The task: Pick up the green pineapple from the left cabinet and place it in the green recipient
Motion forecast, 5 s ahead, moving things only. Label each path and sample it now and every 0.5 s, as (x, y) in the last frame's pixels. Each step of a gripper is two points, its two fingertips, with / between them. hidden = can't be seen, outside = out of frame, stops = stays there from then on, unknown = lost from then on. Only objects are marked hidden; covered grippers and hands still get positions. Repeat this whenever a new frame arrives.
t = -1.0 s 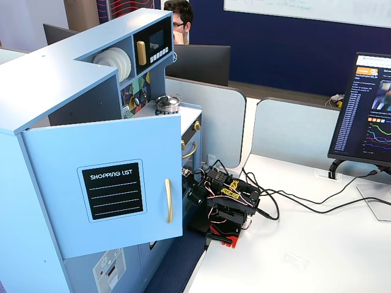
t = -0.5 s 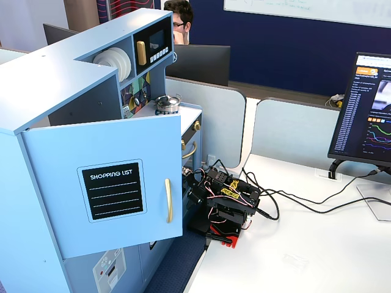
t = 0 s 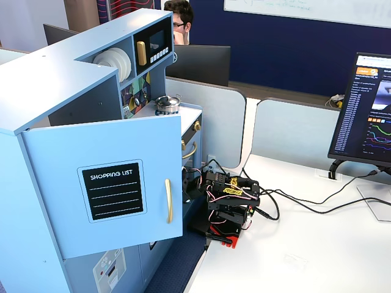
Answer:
black robot gripper: (162, 198)/(164, 201) (154, 187)/(155, 191) (143, 190)/(144, 196) (132, 188)/(134, 198) (123, 186)/(125, 198) (115, 186)/(117, 198) (111, 186)/(113, 194) (111, 182)/(113, 190) (127, 169)/(128, 177) (145, 149)/(145, 157) (139, 124)/(137, 131)

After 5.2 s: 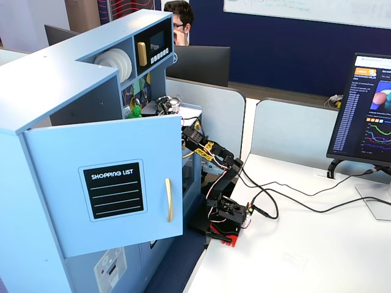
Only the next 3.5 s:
green toy pineapple: (135, 115) (126, 115) hidden hidden hidden hidden hidden hidden
black robot gripper: (135, 114)/(132, 120) (126, 114)/(124, 120) (124, 115)/(121, 127) (141, 126)/(137, 137) (160, 172)/(160, 178) (168, 196)/(169, 199) (171, 200)/(172, 203) (171, 200)/(172, 203)

